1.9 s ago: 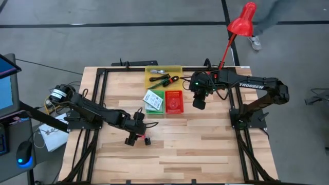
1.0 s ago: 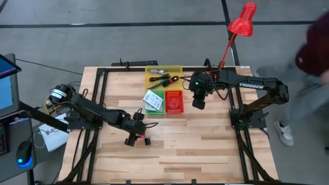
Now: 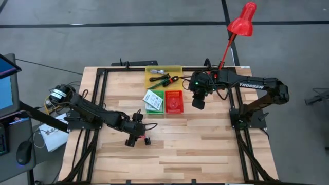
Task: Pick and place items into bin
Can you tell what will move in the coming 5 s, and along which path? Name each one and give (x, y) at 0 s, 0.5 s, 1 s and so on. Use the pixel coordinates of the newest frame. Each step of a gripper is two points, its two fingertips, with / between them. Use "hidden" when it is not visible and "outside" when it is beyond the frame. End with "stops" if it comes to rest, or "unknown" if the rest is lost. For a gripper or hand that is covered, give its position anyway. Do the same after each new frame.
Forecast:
small pink block: (142, 136) (142, 136) hidden hidden hidden hidden hidden hidden hidden (174, 102) (171, 98)
robot's left gripper: (143, 130)/(141, 137) (143, 130)/(141, 137) (143, 131)/(141, 137) (143, 133)/(141, 139) (146, 133)/(144, 138) (145, 127)/(143, 131) (162, 113)/(160, 117) (172, 101)/(171, 106) (175, 100)/(173, 104) (176, 97)/(174, 103) (164, 101)/(162, 106)
robot's right gripper: (193, 97)/(193, 94) (193, 97)/(193, 94) (193, 97)/(193, 94) (192, 97)/(193, 94) (192, 97)/(193, 93) (192, 97)/(193, 93) (193, 97)/(193, 93) (195, 92)/(196, 89) stops

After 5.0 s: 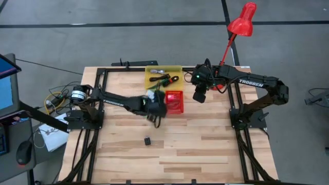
robot's left gripper: (164, 101)/(162, 106) (150, 125)/(147, 130) (149, 135)/(144, 139) (150, 139)/(145, 141) (151, 140)/(145, 142) (151, 140)/(145, 142) (152, 140)/(145, 142) (150, 143)/(145, 144) (153, 136)/(149, 137) (165, 122)/(161, 124) (172, 108)/(169, 110)

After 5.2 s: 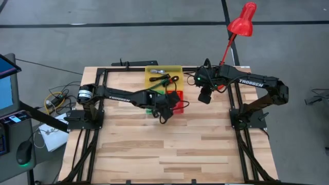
robot's left gripper: (174, 105)/(171, 107) (176, 103)/(172, 107) (171, 97)/(168, 102) (164, 99)/(163, 105) (130, 98)/(129, 106) (119, 100)/(118, 107) (122, 105)/(121, 112) (125, 107)/(124, 114) (125, 107)/(124, 113) (128, 107)/(128, 113) (129, 107)/(128, 113)
robot's right gripper: (203, 91)/(204, 88) (203, 91)/(204, 88) (203, 91)/(204, 88) (200, 92)/(201, 89) (189, 101)/(190, 98) (185, 123)/(184, 119) (211, 123)/(208, 119) (229, 112)/(226, 107) (229, 112)/(227, 108) (216, 116)/(214, 112) (207, 114)/(206, 111)

